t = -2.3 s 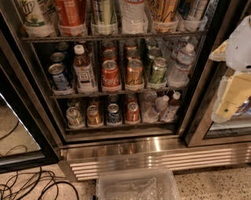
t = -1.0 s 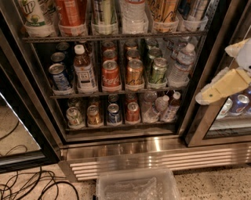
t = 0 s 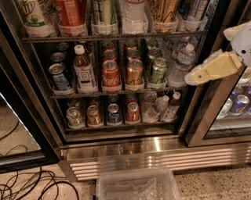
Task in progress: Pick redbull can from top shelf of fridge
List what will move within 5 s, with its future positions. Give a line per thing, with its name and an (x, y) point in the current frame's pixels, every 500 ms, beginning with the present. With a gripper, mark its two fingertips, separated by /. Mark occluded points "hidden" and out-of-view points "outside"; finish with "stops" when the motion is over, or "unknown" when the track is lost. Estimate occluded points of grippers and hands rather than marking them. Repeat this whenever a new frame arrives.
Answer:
robot gripper with yellow fingers: (187, 80)/(225, 33) (177, 59)/(225, 20) (169, 44)/(221, 12) (159, 41)/(211, 14) (155, 34)/(209, 12) (153, 28)/(210, 8) (155, 28)/(209, 10) (157, 29)/(209, 14) (161, 27)/(207, 14) (165, 24)/(206, 13) (169, 21)/(211, 9)

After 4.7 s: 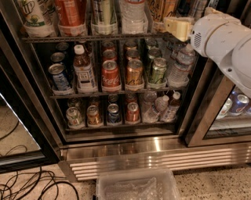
silver and blue Red Bull can: (197, 11) (197, 11) (197, 11) (197, 11) (197, 11) (197, 11) (197, 11) (197, 10) (198, 10) (198, 8) (197, 2)
robot gripper with yellow fingers: (165, 23)/(207, 11) (171, 20)/(213, 8) (178, 19)/(221, 7) (180, 16)/(220, 6) (180, 12)/(215, 2) (179, 13)/(213, 5) (178, 11)/(211, 5) (182, 9)/(209, 4) (185, 8)/(207, 5) (186, 7)/(207, 4) (186, 2)/(206, 0)

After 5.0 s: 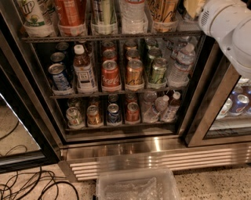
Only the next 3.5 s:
silver and blue Red Bull can: (197, 2) (195, 3) (192, 5) (187, 14) (183, 25) (181, 28) (173, 36) (165, 46)
robot gripper with yellow fingers: (186, 2)/(206, 0) (184, 2)/(203, 1) (182, 3)/(199, 2) (174, 16)/(194, 12) (168, 29)/(190, 23) (165, 31)/(187, 26) (157, 39)/(179, 34) (150, 50)/(172, 43)

